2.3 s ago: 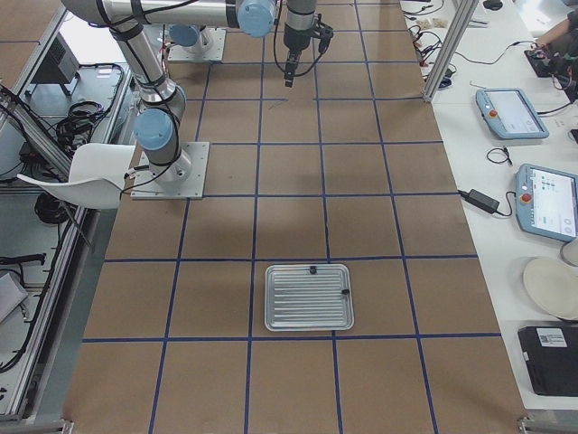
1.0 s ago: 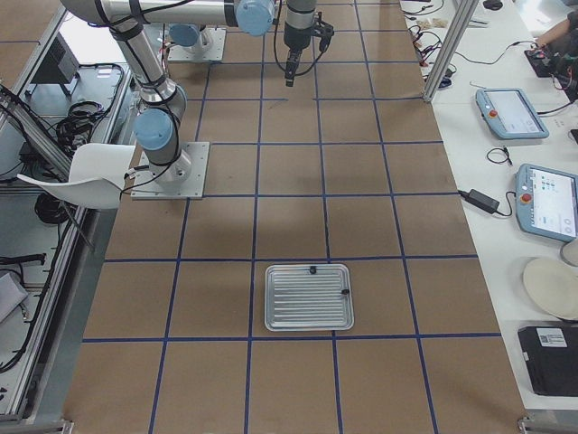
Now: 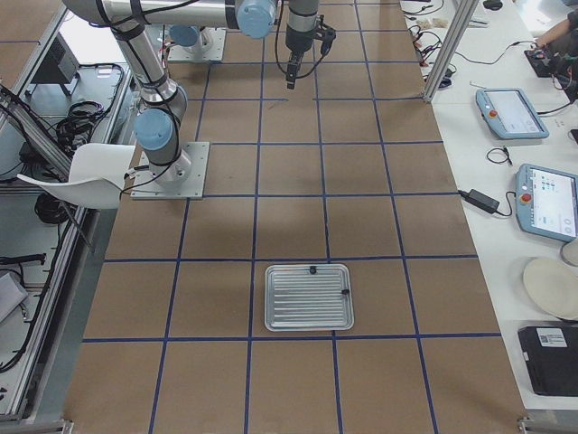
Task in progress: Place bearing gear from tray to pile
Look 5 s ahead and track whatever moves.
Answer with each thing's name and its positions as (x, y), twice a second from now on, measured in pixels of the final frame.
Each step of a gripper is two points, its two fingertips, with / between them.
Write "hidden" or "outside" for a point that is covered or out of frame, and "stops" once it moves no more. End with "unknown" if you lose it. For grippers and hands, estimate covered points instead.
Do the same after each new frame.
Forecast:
robot's right gripper: (296, 70)/(290, 88) (302, 86)/(295, 106) (305, 122)/(303, 145) (316, 171)/(320, 197) (327, 215)/(337, 243) (337, 253)/(349, 281) (342, 270)/(352, 297) (342, 277)/(350, 301) (342, 282)/(347, 299) (342, 285)/(346, 296) (344, 288)/(345, 292)

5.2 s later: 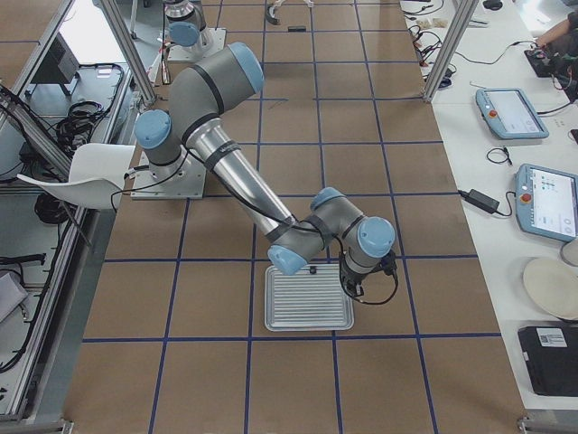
small black bearing gear: (350, 290) (344, 226) (338, 162) (332, 97) hidden hidden hidden hidden hidden hidden hidden
robot's left gripper: outside outside outside outside outside outside outside (297, 28)/(298, 39) (292, 55)/(294, 67) (294, 72)/(296, 84) (297, 77)/(298, 87)
robot's right gripper: (344, 281)/(345, 285) (350, 227)/(351, 231) (353, 157)/(353, 161) (332, 97)/(332, 99) (308, 81)/(308, 84) (297, 79)/(297, 81) (297, 73)/(296, 82) (314, 82)/(313, 99) (327, 114)/(329, 133) (329, 151)/(340, 171) (320, 187)/(341, 204)

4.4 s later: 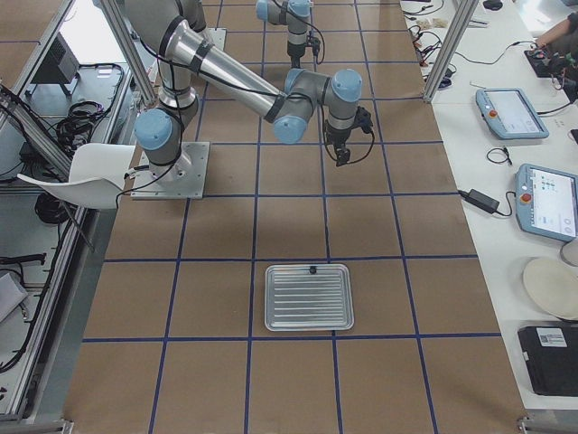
small black bearing gear: hidden hidden (298, 82) (306, 63) (315, 38) (311, 29) (305, 22) (302, 19) stops
robot's left gripper: (294, 70)/(295, 83) (296, 75)/(298, 87) (297, 82)/(298, 86) (308, 68)/(309, 73) (314, 39)/(315, 43) (308, 19)/(309, 23) (305, 15)/(305, 19) (301, 16)/(301, 20) (305, 7)/(305, 17) outside/(312, 8) outside/(317, 0)
robot's right gripper: (329, 144)/(339, 164) (323, 180)/(342, 198) (309, 214)/(332, 227) (303, 249)/(329, 258) (304, 264)/(330, 270) (303, 265)/(327, 270) (300, 269)/(322, 273) (298, 269)/(317, 273) (299, 274)/(306, 276) (298, 262)/(306, 264) (312, 213)/(319, 215)

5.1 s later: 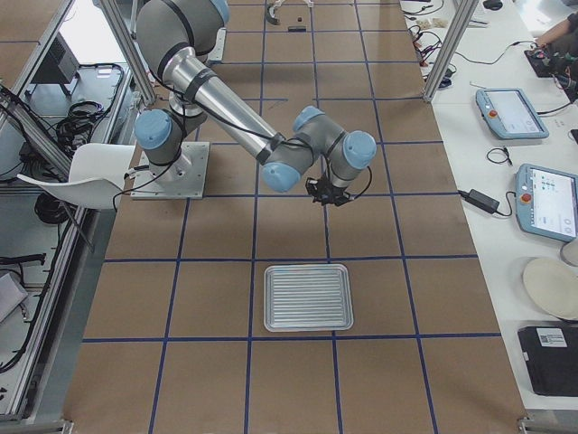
robot's left gripper: outside outside outside outside outside/(310, 4) (307, 14)/(307, 26) (302, 40)/(303, 51) (299, 62)/(302, 74) (292, 78)/(294, 92) (292, 81)/(292, 95) (292, 83)/(293, 94)
robot's right gripper: (315, 202)/(322, 205) (323, 144)/(329, 147) (316, 96)/(321, 100) (302, 82)/(307, 86) (290, 77)/(294, 81) (288, 72)/(297, 80) (300, 76)/(313, 91) (316, 78)/(323, 98) (314, 74)/(314, 93) (309, 65)/(306, 84) (305, 73)/(302, 91)

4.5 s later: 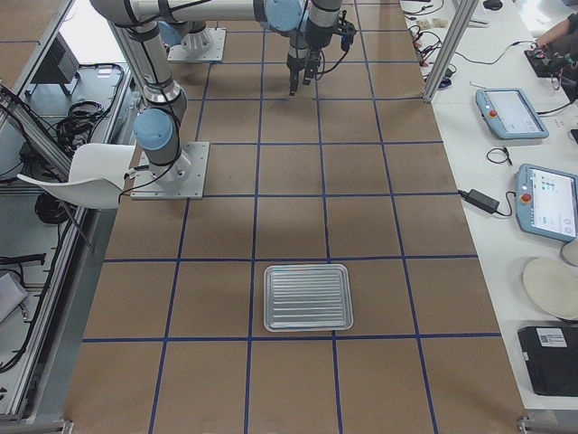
robot's left gripper: (292, 81)/(292, 95) (292, 83)/(293, 94) (294, 87)/(294, 91) (304, 69)/(304, 73) (308, 31)/(309, 35) (304, 11)/(304, 14) (302, 11)/(302, 14) (304, 4)/(303, 14) outside/(309, 8) outside outside
robot's right gripper: (308, 65)/(306, 84) (305, 74)/(302, 92) (303, 70)/(300, 88) (297, 69)/(292, 87) (292, 69)/(288, 86) stops

